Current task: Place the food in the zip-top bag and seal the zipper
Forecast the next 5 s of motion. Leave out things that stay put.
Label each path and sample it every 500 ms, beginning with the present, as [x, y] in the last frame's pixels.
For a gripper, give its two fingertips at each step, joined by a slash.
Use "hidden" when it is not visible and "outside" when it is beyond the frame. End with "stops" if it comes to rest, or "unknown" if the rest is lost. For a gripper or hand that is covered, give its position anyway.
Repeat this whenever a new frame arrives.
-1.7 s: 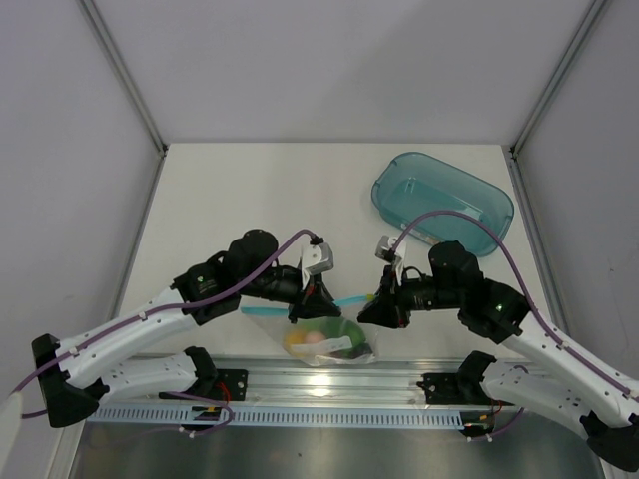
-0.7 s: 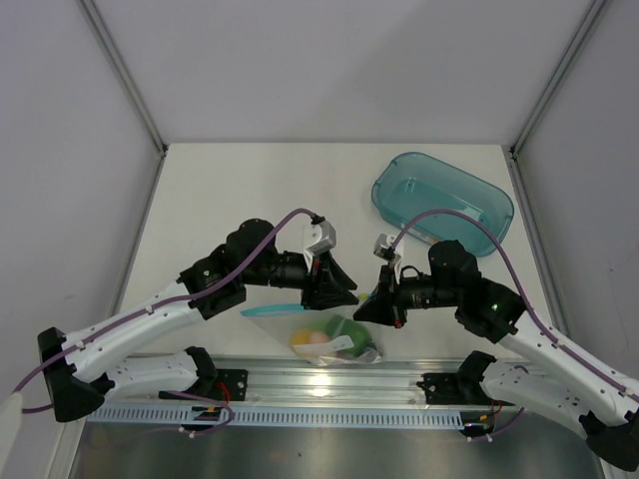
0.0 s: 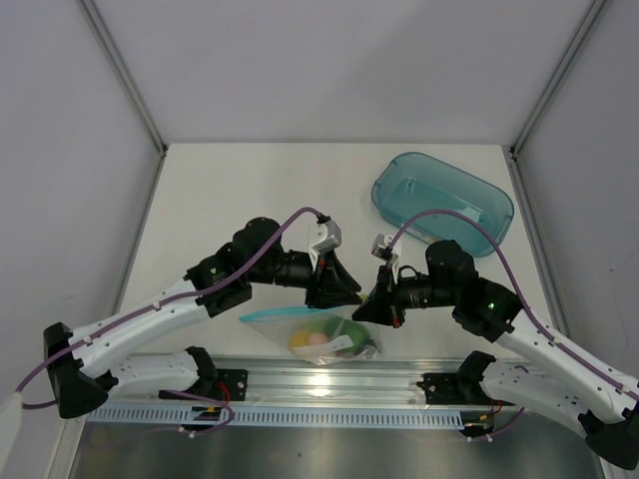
robot's left gripper: [361, 289]/[363, 299] [363, 293]/[364, 297] [364, 298]/[364, 298] [364, 297]/[364, 298] [364, 298]/[364, 299] [362, 295]/[362, 296] [350, 298]/[350, 299] [346, 303]/[346, 304] [348, 306]/[348, 307] [348, 307]/[348, 308] [350, 297]/[350, 298]
robot's right gripper: [352, 316]/[352, 316] [352, 316]/[352, 316] [352, 316]/[352, 316] [351, 318]/[352, 315] [352, 313]/[352, 313] [355, 307]/[355, 307] [359, 296]/[359, 296] [360, 306]/[362, 298] [356, 313]/[357, 306] [352, 309]/[352, 308] [355, 292]/[355, 292]

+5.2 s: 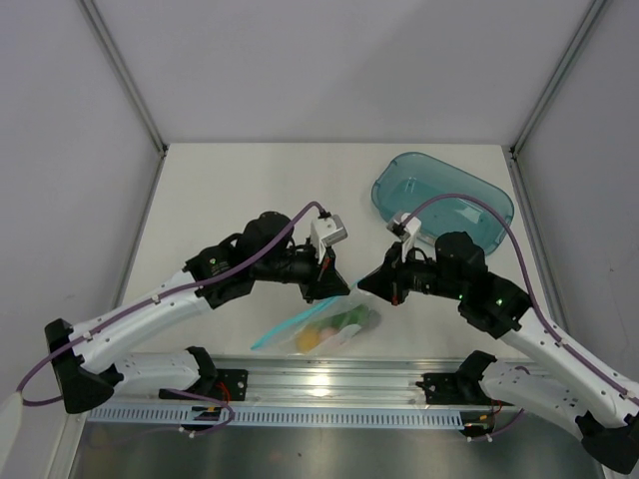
clear zip-top bag of food: [323, 323] [322, 314] [318, 305] [310, 301] [298, 305] [297, 308] [292, 312] [290, 315] [293, 313] [312, 299] [317, 295]
robot's left gripper: [349, 290]/[349, 291] [335, 287]/[335, 288] [320, 281]/[320, 282] [295, 281]/[296, 282] [283, 282]/[284, 283] [287, 285]/[287, 285] [284, 289]/[285, 290] [285, 291]/[286, 291] [285, 287]/[286, 288] [283, 280]/[284, 280] [271, 276]/[272, 277]
robot's right gripper: [359, 282]/[359, 282] [367, 274]/[367, 274] [373, 269]/[373, 269] [379, 263]/[379, 263] [365, 270]/[372, 266] [301, 267]/[310, 243] [298, 286]/[302, 264] [296, 286]/[297, 276] [300, 279]/[300, 279] [322, 262]/[322, 262] [332, 256]/[332, 256]

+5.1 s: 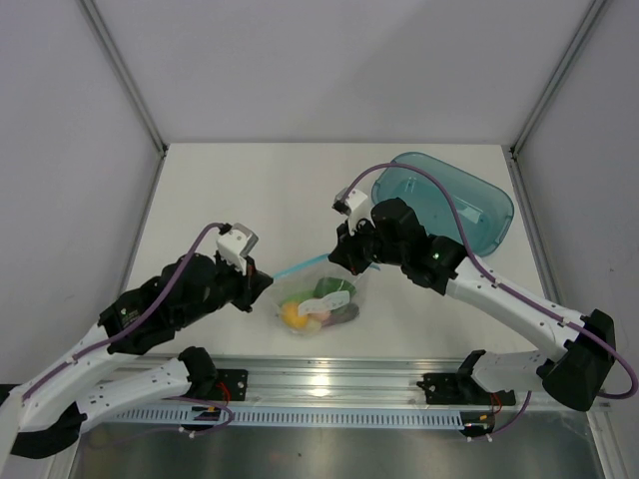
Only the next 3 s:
clear zip-top bag of food: [318, 294] [315, 288] [299, 263] [286, 238] [287, 228] stops
robot's left gripper: [270, 277]/[270, 277] [247, 275]/[271, 287] [198, 273]/[237, 279] [202, 277]/[238, 284] [214, 284]/[248, 293] [241, 290]/[271, 301] [262, 285]/[293, 293]
robot's right gripper: [331, 256]/[331, 256] [327, 253]/[327, 253] [307, 229]/[307, 229] [292, 192]/[292, 192] [288, 194]/[313, 188] [316, 172]/[349, 163] [375, 257]/[411, 254]

